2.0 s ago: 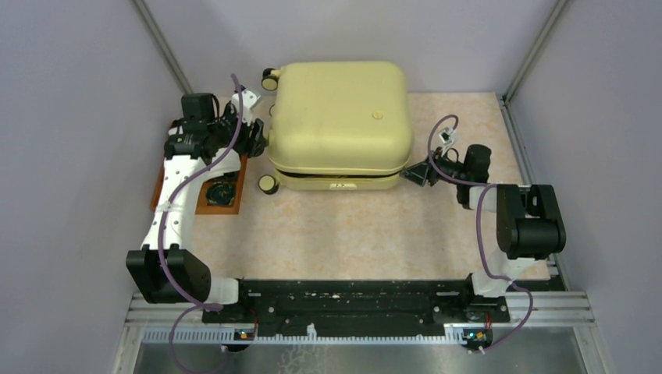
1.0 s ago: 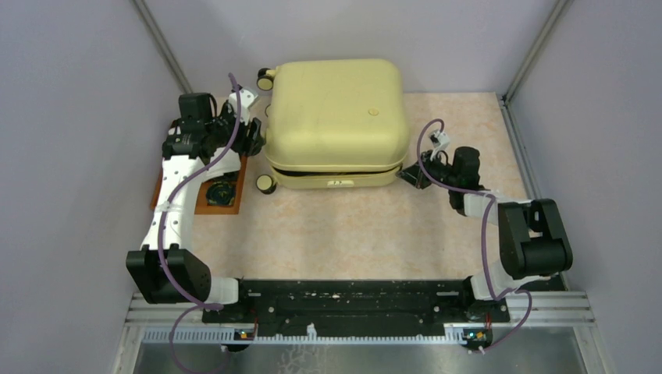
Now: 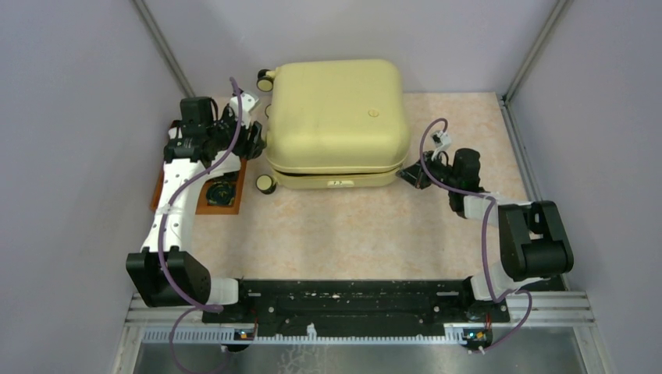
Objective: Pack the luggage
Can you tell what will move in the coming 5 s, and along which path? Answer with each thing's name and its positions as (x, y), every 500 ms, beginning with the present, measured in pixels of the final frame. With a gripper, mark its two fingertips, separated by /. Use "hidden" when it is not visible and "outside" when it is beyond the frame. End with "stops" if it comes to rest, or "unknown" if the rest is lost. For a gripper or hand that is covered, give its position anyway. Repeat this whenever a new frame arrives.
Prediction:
robot's left gripper: (251, 134)/(265, 144) (249, 137)/(263, 147) (246, 139)/(260, 149) (245, 127)/(260, 137) (250, 125)/(265, 135) (264, 125)/(277, 135) stops
robot's right gripper: (396, 172)/(397, 172) (390, 175)/(390, 175) (389, 183)/(389, 183) (391, 183)/(391, 183) (373, 193)/(373, 193) (388, 178)/(401, 175) (399, 181)/(414, 175) (400, 173)/(409, 169) (399, 169)/(406, 166) (400, 170)/(402, 170) (400, 169)/(401, 169)

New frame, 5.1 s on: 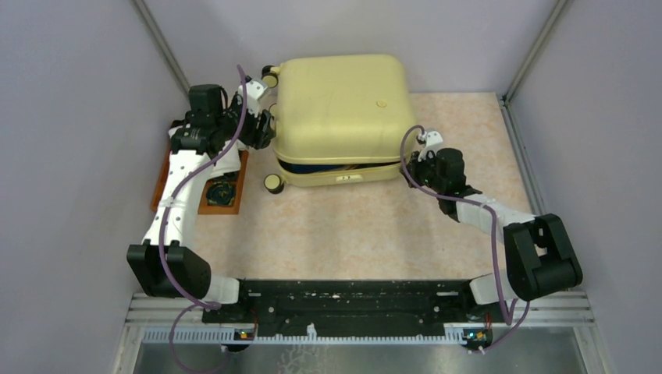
robot's left gripper: (261, 122)/(275, 133) (260, 123)/(274, 134) (262, 127)/(276, 139) (277, 133)/(289, 145) stops
robot's right gripper: (400, 169)/(401, 169) (394, 173)/(394, 173) (379, 180)/(379, 180) (342, 182)/(347, 179) (399, 168)/(417, 164) (395, 173)/(406, 171) (397, 172)/(401, 171) (396, 170)/(398, 170) (393, 169)/(394, 169) (379, 169)/(380, 169) (405, 172)/(433, 173)

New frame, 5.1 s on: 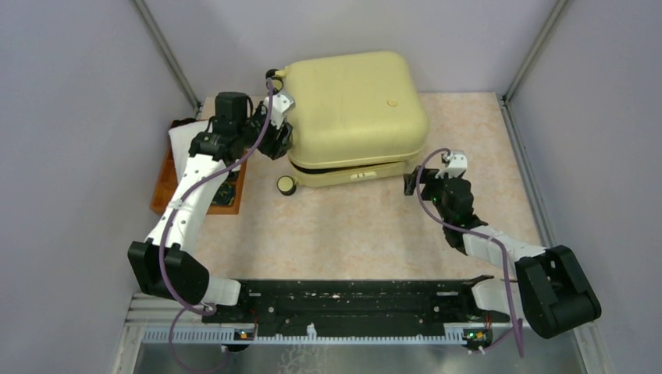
robot's left gripper: (279, 132)/(292, 144) (279, 130)/(292, 143) (279, 130)/(292, 143) (279, 131)/(292, 144) (279, 132)/(292, 145) (279, 132)/(292, 145) (279, 132)/(292, 145) (279, 132)/(292, 145) (278, 141)/(290, 153) (282, 145)/(294, 158) (292, 151)/(302, 165)
robot's right gripper: (406, 174)/(433, 175) (393, 166)/(410, 163) (400, 166)/(408, 164) (400, 166)/(405, 165) (403, 163)/(404, 163) (401, 164)/(402, 164) (399, 164)/(399, 164) (397, 166)/(397, 166) (376, 174)/(376, 174) (339, 180)/(339, 180) (327, 190)/(327, 190)

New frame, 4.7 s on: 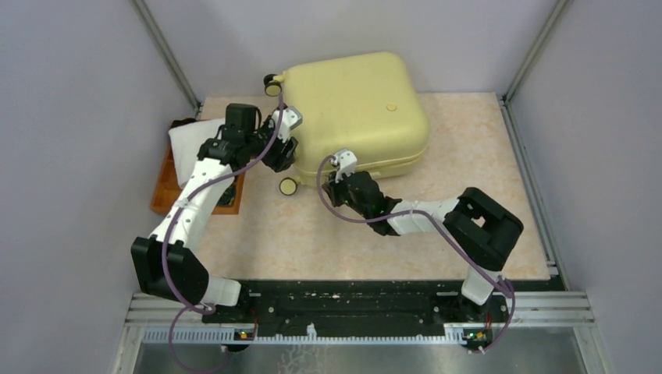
yellow wheeled suitcase: (353, 120) (362, 125) (364, 127) (364, 127) (364, 126) (363, 125) (363, 125) (362, 125) (355, 129) (351, 135) (349, 137)
robot's left gripper: (284, 147)/(295, 160) (311, 163)/(319, 178) (288, 121)/(299, 146) (271, 107)/(285, 127) (274, 97)/(287, 118) (253, 77)/(268, 102) (272, 87)/(283, 109) (284, 93)/(288, 101) (273, 114)/(276, 122) (264, 135)/(270, 142) (264, 134)/(271, 140)
robot's right gripper: (323, 185)/(323, 185) (351, 189)/(361, 187) (403, 180)/(416, 183) (396, 180)/(408, 182) (392, 183)/(403, 184) (392, 178)/(402, 179) (392, 179)/(402, 180) (392, 182)/(402, 183) (398, 176)/(410, 176) (392, 199)/(407, 195) (370, 211)/(379, 202)

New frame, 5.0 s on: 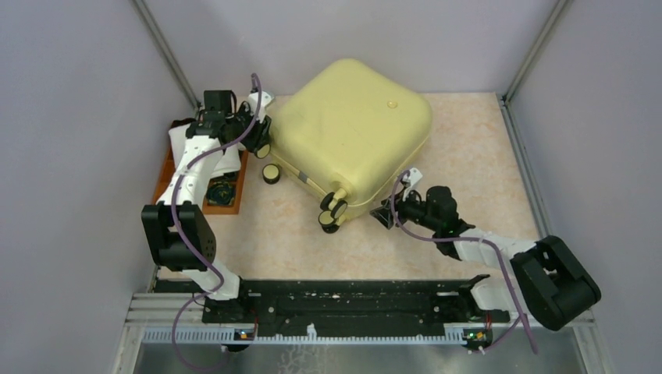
yellow wheeled suitcase: (349, 137) (349, 137) (349, 137) (349, 137) (349, 140) (351, 144) (351, 144) (346, 137) (328, 132) stops
robot's left gripper: (264, 134)/(271, 140) (267, 128)/(267, 128) (261, 132)/(280, 149) (254, 134)/(273, 153) (261, 142)/(271, 152) (264, 149)/(275, 155) (264, 151)/(276, 155) (264, 157)/(277, 160) (260, 175)/(273, 177) stops
robot's right gripper: (371, 210)/(381, 202) (369, 204)/(370, 203) (372, 203)/(372, 203) (370, 205)/(371, 205) (368, 207)/(369, 207) (361, 222)/(361, 221) (348, 227)/(349, 227) (367, 207)/(368, 207) (374, 193)/(374, 193) (387, 196)/(402, 193) (378, 197)/(387, 191)

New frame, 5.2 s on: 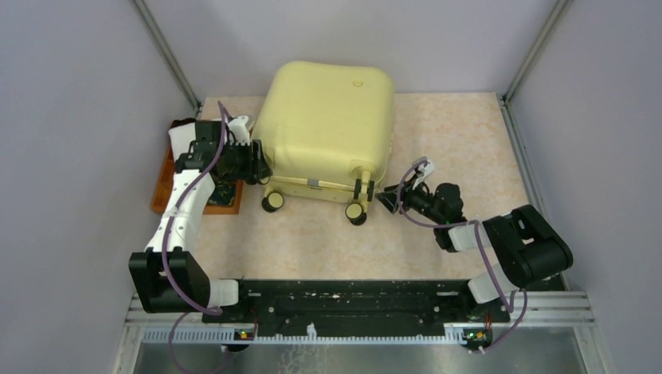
robot's left gripper: (258, 172)/(272, 172) (260, 169)/(273, 168) (260, 169)/(273, 168) (262, 170)/(275, 168) (268, 170)/(280, 167) (269, 169)/(281, 166) (268, 166)/(280, 163) stops
robot's right gripper: (377, 193)/(384, 188) (377, 190)/(377, 189) (377, 189)/(378, 189) (380, 195)/(380, 195) (360, 209)/(360, 209) (391, 201)/(404, 197) (386, 205)/(398, 200) (378, 189)/(386, 185) (380, 188)/(380, 188) stops

